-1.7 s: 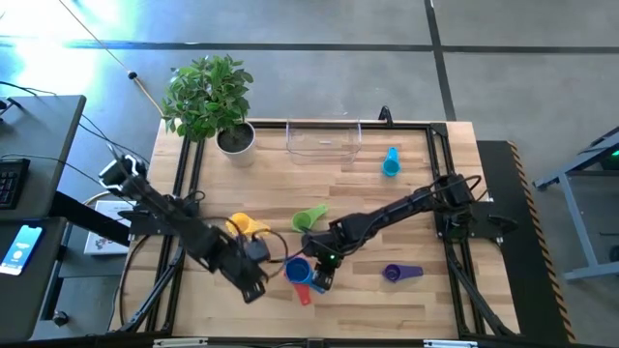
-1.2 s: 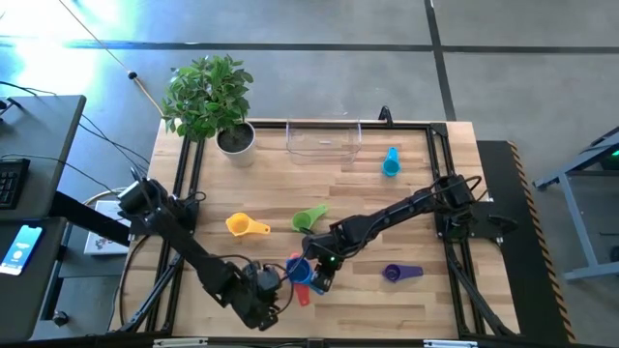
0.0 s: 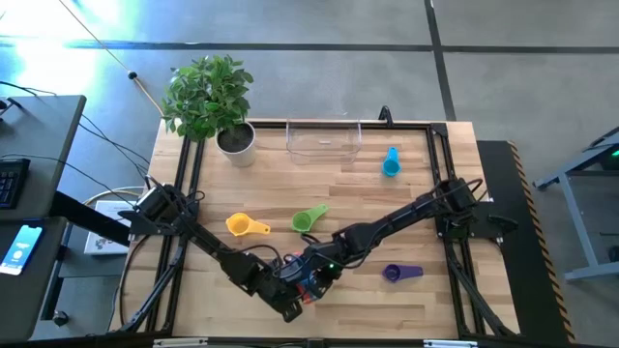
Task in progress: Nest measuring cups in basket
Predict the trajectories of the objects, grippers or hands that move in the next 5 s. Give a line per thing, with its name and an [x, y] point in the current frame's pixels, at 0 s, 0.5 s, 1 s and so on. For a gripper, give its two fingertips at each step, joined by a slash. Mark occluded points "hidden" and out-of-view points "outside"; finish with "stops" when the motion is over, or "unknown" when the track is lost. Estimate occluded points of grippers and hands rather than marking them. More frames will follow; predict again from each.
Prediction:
robot's left gripper: [300, 292]/[301, 295] [301, 291]/[302, 294] [301, 290]/[302, 293] [285, 280]/[286, 282] [258, 244]/[259, 246] [234, 208]/[235, 210] [220, 188]/[221, 194] [228, 191]/[229, 198] [233, 202]/[233, 208] [237, 208]/[237, 216] [235, 209]/[236, 217]
robot's right gripper: [318, 287]/[320, 285] [317, 288]/[319, 286] [316, 288]/[318, 285] [317, 282]/[319, 279] [312, 253]/[314, 251] [308, 231]/[311, 229] [308, 224]/[311, 222] [312, 211]/[314, 209] [319, 191]/[322, 189] stops

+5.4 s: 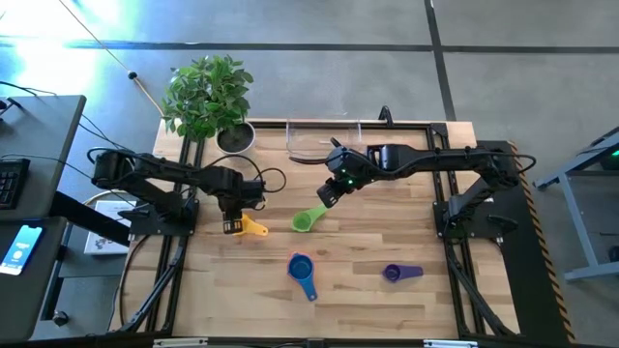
yellow measuring cup: [246, 225] [245, 227] [266, 236] [284, 247] [294, 258] [299, 268] [298, 269] [299, 271] stops
robot's left gripper: [235, 212]/[235, 216] [237, 216]/[237, 216] [263, 218]/[263, 218] [289, 229]/[289, 229] [298, 239]/[298, 240] [302, 250]/[302, 250] [300, 252]/[300, 252] [299, 253]/[298, 254] [301, 254]/[300, 256] [298, 255]/[297, 257] [295, 246]/[294, 247]
robot's right gripper: [324, 190]/[326, 188] [324, 190]/[326, 188] [331, 169]/[334, 167] [336, 160]/[339, 158] [341, 160]/[344, 159] [344, 160]/[347, 159] [344, 160]/[347, 159] [344, 160]/[347, 159] [344, 160]/[347, 159] [344, 162]/[347, 161] [343, 166]/[346, 165]

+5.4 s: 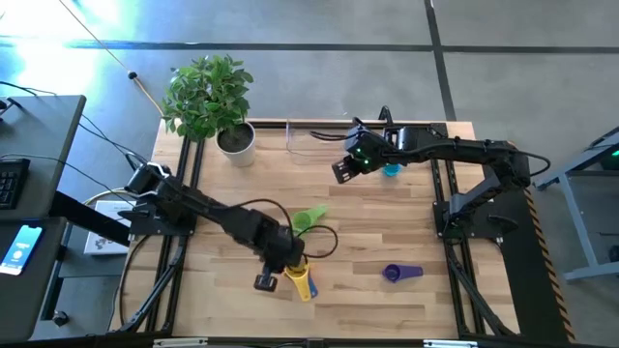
robot's left gripper: [284, 267]/[283, 269] [288, 290]/[288, 291] [295, 293]/[295, 293] [301, 290]/[302, 291] [305, 288]/[305, 289] [305, 286]/[305, 287] [291, 253]/[291, 253] [276, 217]/[276, 218] [263, 199]/[263, 199] [260, 194]/[261, 195] [260, 188]/[260, 188]
robot's right gripper: [343, 167]/[346, 166] [342, 170]/[345, 168] [343, 171]/[345, 169] [343, 171]/[346, 169] [348, 191]/[351, 189] [347, 195]/[350, 192] [338, 193]/[341, 188] [333, 194]/[337, 187] [307, 198]/[309, 190] [298, 207]/[298, 199] [300, 215]/[300, 208]

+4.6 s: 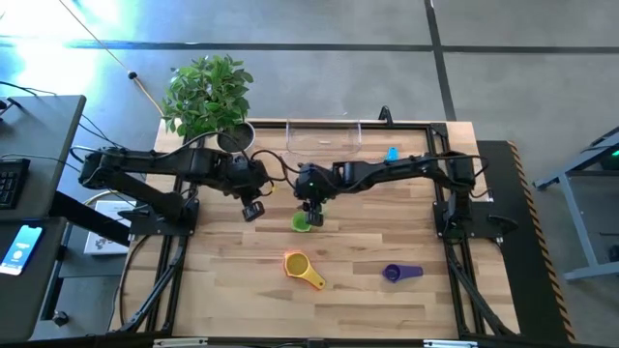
green measuring cup: [308, 218] [308, 218] [309, 218] [311, 217] [311, 233] [310, 251] [305, 265] stops
robot's right gripper: [298, 209]/[298, 201] [301, 215]/[300, 208] [303, 215]/[303, 208] [304, 211]/[305, 211] [309, 216]/[310, 216] [312, 245]/[312, 245] [306, 251]/[306, 251] [305, 258]/[305, 258] [305, 258]/[306, 258] [303, 257]/[307, 256] [315, 238]/[318, 237]

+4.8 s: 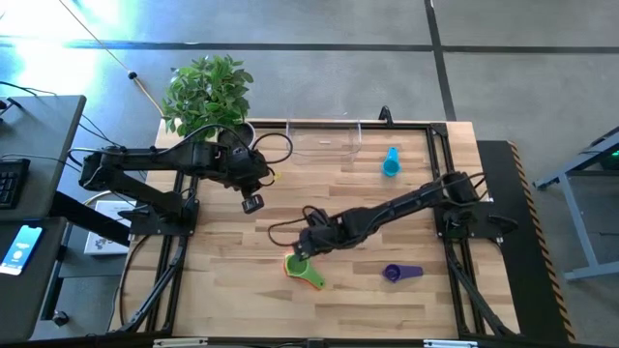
robot's left gripper: [260, 185]/[260, 186] [260, 186]/[260, 186] [258, 186]/[258, 186] [257, 178]/[257, 179] [255, 171]/[255, 172] stops
robot's right gripper: [308, 247]/[311, 246] [334, 223]/[337, 221] [358, 186]/[360, 183] [380, 165]/[382, 162] [383, 168]/[384, 166] [388, 174]/[389, 168] [389, 177]/[389, 171] [395, 177]/[395, 171] [396, 177]/[395, 171] [394, 178]/[393, 172] [391, 177]/[391, 176]

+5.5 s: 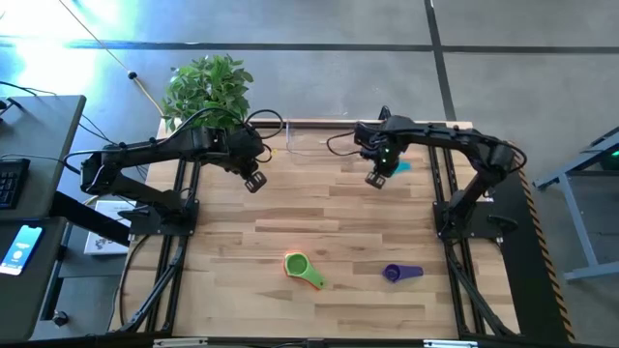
red measuring cup: [302, 270] [302, 270] [302, 270] [302, 270] [302, 270] [302, 270] [302, 270] [303, 269] [305, 265] [311, 249] [315, 229]
yellow measuring cup: [303, 270] [303, 270] [303, 270] [303, 270] [303, 270] [303, 270] [303, 270] [304, 269] [306, 265] [312, 248] [316, 228]
green measuring cup: [303, 269] [303, 269] [303, 269] [303, 269] [303, 269] [303, 269] [303, 269] [305, 268] [307, 264] [313, 247] [316, 227]
light blue measuring cup: [393, 168] [384, 189] [375, 226] [373, 224] [370, 219] [367, 214] [365, 210] stops
robot's left gripper: [256, 168]/[256, 168] [256, 171]/[256, 171] [259, 196]/[259, 197] [262, 225]/[262, 225] [270, 251]/[270, 252] [280, 277]/[280, 277] [287, 286]/[286, 286] [294, 287]/[294, 287] [301, 278]/[301, 279] [312, 261]/[312, 261] [317, 239]/[317, 239]
robot's right gripper: [385, 176]/[385, 176] [368, 193]/[368, 193] [359, 223]/[359, 223] [352, 222]/[352, 222] [353, 220]/[353, 220] [351, 214]/[351, 214] [349, 209]/[349, 209] stops

